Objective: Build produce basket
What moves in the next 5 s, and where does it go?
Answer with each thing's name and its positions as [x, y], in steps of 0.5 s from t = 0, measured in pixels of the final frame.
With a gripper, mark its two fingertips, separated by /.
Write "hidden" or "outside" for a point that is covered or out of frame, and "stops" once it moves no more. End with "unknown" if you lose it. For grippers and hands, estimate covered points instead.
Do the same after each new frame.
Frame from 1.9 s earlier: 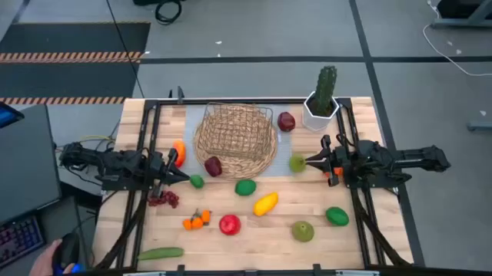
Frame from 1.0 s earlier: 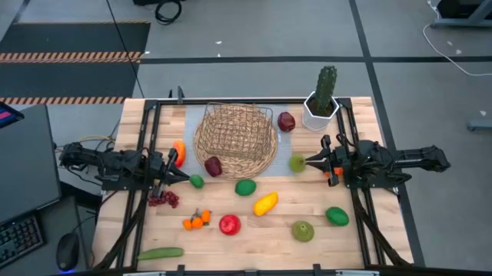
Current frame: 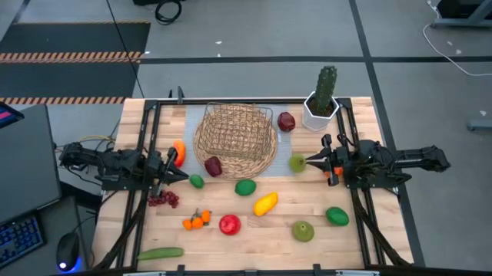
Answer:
red-orange mango: [178, 154] [178, 154] [178, 154] [178, 154] [178, 154] [177, 154] [176, 154] [174, 154] [176, 146] [195, 108] [215, 112]
robot's left gripper: [189, 176]/[188, 177] [180, 160]/[180, 162] [193, 147]/[195, 155] [172, 142]/[182, 149] [169, 149]/[181, 154] [172, 150]/[183, 155] [172, 150]/[183, 156] [171, 150]/[181, 156] [169, 147]/[177, 153] [188, 106]/[197, 111] [216, 117]/[223, 126]
robot's right gripper: [306, 162]/[305, 159] [308, 158]/[307, 155] [308, 151]/[308, 145] [305, 148]/[308, 135] [304, 151]/[306, 136] stops

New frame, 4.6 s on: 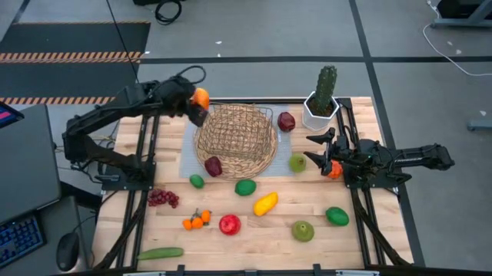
red-orange mango: [198, 100] [219, 115] [239, 130] [244, 134] [248, 137] [253, 141] stops
light green pear: [298, 163] [298, 163] [298, 163] [298, 163] [298, 163] [298, 163] [298, 167] [300, 168] [300, 168] [295, 168] [274, 152]
robot's left gripper: [196, 103]/[205, 109] [217, 117]/[224, 126] [216, 114]/[225, 127] [201, 106]/[212, 119] [196, 126]/[205, 137] [199, 130]/[207, 141] [199, 130]/[207, 141] [198, 130]/[206, 142] [198, 130]/[206, 142] [198, 130]/[206, 142] [199, 124]/[208, 135]
robot's right gripper: [303, 151]/[306, 137] [303, 152]/[305, 138] [302, 153]/[305, 138] [301, 156]/[304, 141] [299, 165]/[301, 152] [299, 163]/[300, 157] [297, 159]/[297, 159] [297, 163]/[298, 155] [296, 166]/[297, 159] [294, 161]/[294, 161] [285, 143]/[285, 143]

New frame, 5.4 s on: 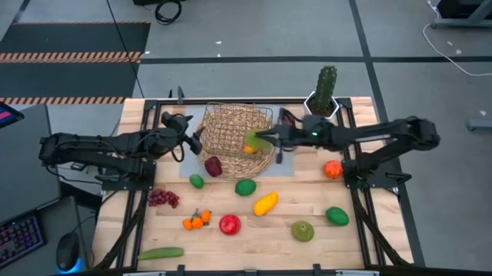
red-orange mango: [253, 141] [255, 140] [256, 138] [258, 137] [258, 137] [258, 137] [258, 137] [258, 137] [257, 136] [257, 133] [256, 129]
light green pear: [258, 140] [251, 136] [244, 132] [239, 130] stops
olive green pear: [303, 231] [303, 231] [303, 231] [303, 231] [303, 231] [303, 231] [303, 231] [303, 232] [294, 220] [273, 191] [253, 162]
robot's left gripper: [193, 117]/[205, 127] [194, 119]/[206, 128] [202, 124]/[212, 136] [204, 126]/[213, 138] [208, 132]/[215, 145] [213, 145]/[219, 158] [218, 161]/[222, 174] stops
robot's right gripper: [254, 134]/[254, 133] [244, 129]/[245, 127] [254, 154]/[254, 139] [274, 195]/[272, 182] [283, 207]/[282, 194] [299, 232]/[295, 219] [300, 238]/[298, 225] [299, 231]/[299, 230] [286, 216]/[286, 216] [262, 148]/[262, 147] [249, 134]/[249, 129]

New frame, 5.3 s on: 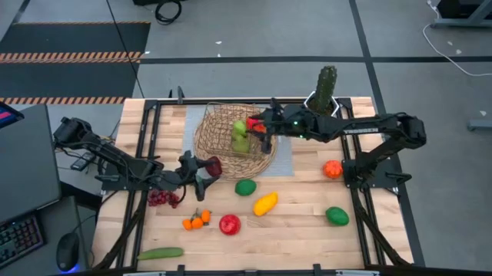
small green lime: [197, 181] [197, 181] hidden hidden hidden hidden hidden hidden hidden hidden [221, 146]
robot's left gripper: [214, 165]/[219, 178] [196, 166]/[198, 182] [193, 174]/[191, 190] [199, 173]/[193, 187] [199, 177]/[194, 189] [197, 171]/[194, 179] [223, 122]/[223, 131] [221, 110]/[223, 122] [221, 110]/[223, 126] [220, 132]/[218, 151] [203, 164]/[203, 183]
robot's right gripper: [246, 132]/[248, 119] [259, 167]/[258, 151] [263, 182]/[261, 166] [264, 182]/[261, 166] [265, 183]/[262, 167] [267, 182]/[266, 167] [272, 184]/[270, 170] [275, 181]/[274, 167] stops

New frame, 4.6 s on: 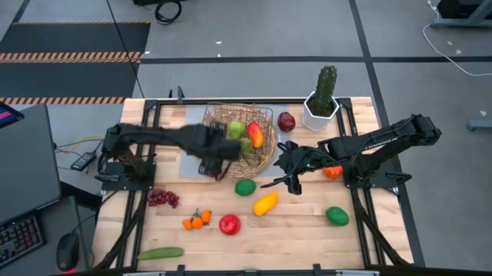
bunch of red grapes: [163, 199] [163, 199] [163, 199] [162, 199] [161, 201] hidden hidden hidden hidden hidden [222, 137]
robot's left gripper: [221, 140]/[216, 159] [194, 171]/[195, 190] [171, 187]/[175, 203] [162, 190]/[166, 205] [163, 194]/[165, 203] [169, 197]/[170, 201] [190, 184]/[191, 188] [222, 139]/[224, 144] [231, 124]/[233, 129] [227, 120]/[231, 133] [217, 141]/[220, 156]

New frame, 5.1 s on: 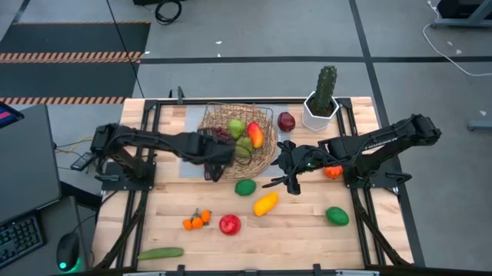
cluster of small oranges: [197, 220] [197, 220] [197, 220] hidden hidden hidden hidden [201, 210] [215, 166] [228, 131] [230, 136]
robot's left gripper: [214, 146]/[217, 160] [209, 162]/[212, 177] [208, 188]/[212, 202] [203, 206]/[206, 220] [198, 212]/[202, 225] [197, 213]/[202, 225] [201, 221]/[202, 223] [204, 207]/[204, 207] [216, 159]/[216, 159] [226, 126]/[227, 128] [224, 124]/[229, 136]

